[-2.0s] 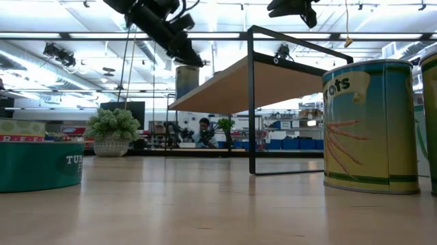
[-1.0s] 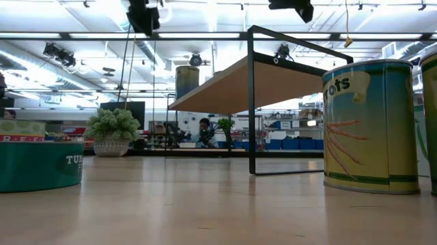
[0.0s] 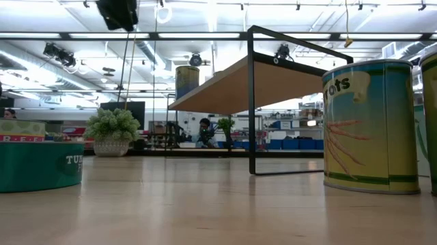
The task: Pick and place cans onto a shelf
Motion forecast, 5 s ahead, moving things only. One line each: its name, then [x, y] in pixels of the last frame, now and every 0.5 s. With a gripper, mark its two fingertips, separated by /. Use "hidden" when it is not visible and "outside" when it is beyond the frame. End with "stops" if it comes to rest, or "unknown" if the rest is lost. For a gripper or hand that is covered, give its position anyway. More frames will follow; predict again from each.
robot's left gripper: [130, 31]/[126, 19] [122, 20]/[116, 6] [129, 22]/[121, 8] [121, 25]/[114, 10] [133, 36]/[126, 16] [131, 41]/[123, 19] [126, 46]/[118, 25] [126, 47]/[117, 26] [124, 48]/[115, 27] [124, 49]/[115, 28] [122, 51]/[113, 31]
robot's right gripper: outside outside outside outside outside/[433, 34] outside outside outside/[428, 45] outside/[430, 55] outside/[427, 72] outside

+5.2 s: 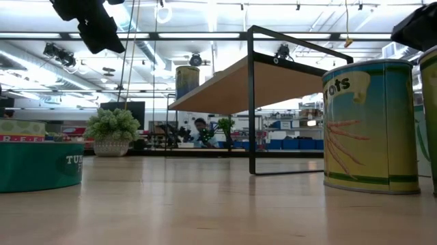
carrots can: [371, 127] [361, 127] [350, 128] [342, 128] stops
yellow can with green stripes: [434, 122] [389, 79] [344, 37] [302, 9] [269, 39] hidden hidden hidden hidden hidden hidden
robot's left gripper: [122, 51]/[113, 31] [122, 51]/[113, 31] [122, 51]/[113, 30] [125, 51]/[120, 30] [133, 52]/[132, 35] [142, 53]/[146, 43] [142, 53]/[146, 44] [142, 53]/[146, 43] [142, 53]/[146, 44] [142, 53]/[146, 44] [136, 65]/[139, 55]
robot's right gripper: outside outside outside outside [254, 28]/[259, 32] [243, 67]/[246, 68] [245, 70]/[248, 73] [245, 71]/[248, 75] [245, 70]/[247, 74] [238, 64]/[241, 67] [249, 52]/[251, 56]

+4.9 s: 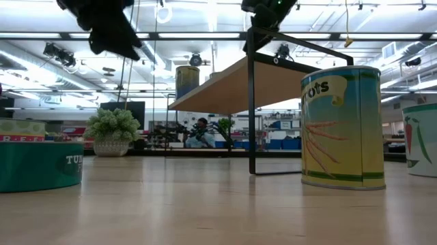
robot's left gripper: [139, 60]/[141, 47] [138, 66]/[140, 59] [137, 66]/[138, 58] [118, 59]/[113, 42] [119, 62]/[117, 46] [131, 62]/[132, 48] [126, 68]/[126, 50] stops
robot's right gripper: [244, 50]/[246, 54] [261, 70]/[264, 72] [251, 82]/[256, 81] [261, 69]/[264, 69] outside/[263, 22] outside [350, 11]/[340, 47] [335, 35]/[335, 67] [322, 57]/[325, 79] [317, 67]/[321, 86] [330, 98]/[331, 109]

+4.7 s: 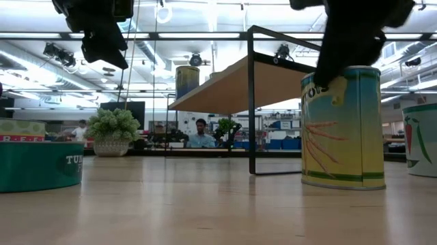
carrots can: [342, 128] [343, 125] [323, 37] hidden hidden [215, 40] [208, 61] [208, 73] [209, 75] stops
robot's left gripper: [126, 68]/[126, 50] [126, 68]/[126, 50] [127, 68]/[126, 51] [127, 68]/[126, 51] [133, 70]/[134, 61] [140, 65]/[144, 58] stops
robot's right gripper: [322, 82]/[326, 100] [331, 97]/[330, 108] outside/[308, 30] outside outside [214, 19]/[211, 32] [206, 45]/[206, 53] [205, 61]/[205, 64] [205, 61]/[205, 66] [200, 58]/[201, 62] [217, 53]/[216, 53]

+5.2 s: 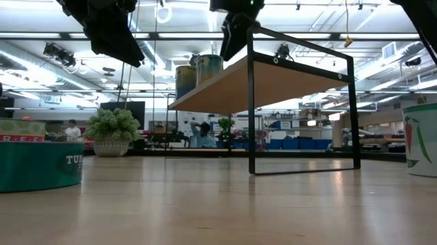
white vegetable can: [427, 140] [427, 140] [427, 140] [427, 140] [427, 140] [427, 140] [427, 140] [428, 140] [428, 140] [429, 140] [430, 131]
robot's left gripper: [140, 66]/[143, 59] [140, 66]/[143, 59] [139, 66]/[143, 59] [113, 70]/[108, 54] [112, 70]/[107, 54] [114, 70]/[107, 55] [115, 70]/[109, 56] stops
robot's right gripper: [226, 61]/[222, 58] [218, 70]/[216, 65] [216, 69]/[216, 64] [209, 42]/[209, 42] outside/[200, 10] outside/[305, 11] outside/[339, 21] [380, 45]/[383, 64] [403, 85]/[407, 97] [421, 110]/[423, 118] [426, 122]/[428, 131]

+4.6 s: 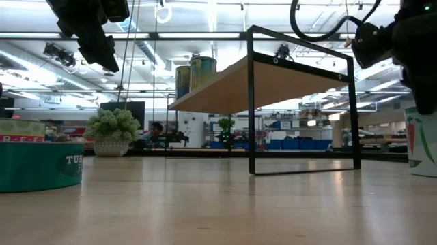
white vegetable can: [429, 140] [431, 129] [420, 107] [357, 41] [307, 18] [284, 48] [270, 61] hidden hidden hidden hidden
robot's left gripper: [116, 71]/[111, 57] [116, 71]/[111, 57] [116, 71]/[110, 57] [118, 71]/[111, 58] [122, 70]/[116, 58] [123, 70]/[121, 56] [123, 70]/[121, 56] [123, 70]/[121, 56] [121, 71]/[119, 58] [118, 72]/[115, 58] [106, 67]/[100, 49]
robot's right gripper: [426, 113]/[427, 122] [426, 123]/[428, 131] [432, 73]/[424, 95] outside/[386, 20] outside/[306, 7] [277, 48]/[281, 59] [253, 61]/[258, 69] [249, 67]/[255, 76] [247, 67]/[254, 75] [244, 49]/[251, 58] [244, 36]/[251, 49]

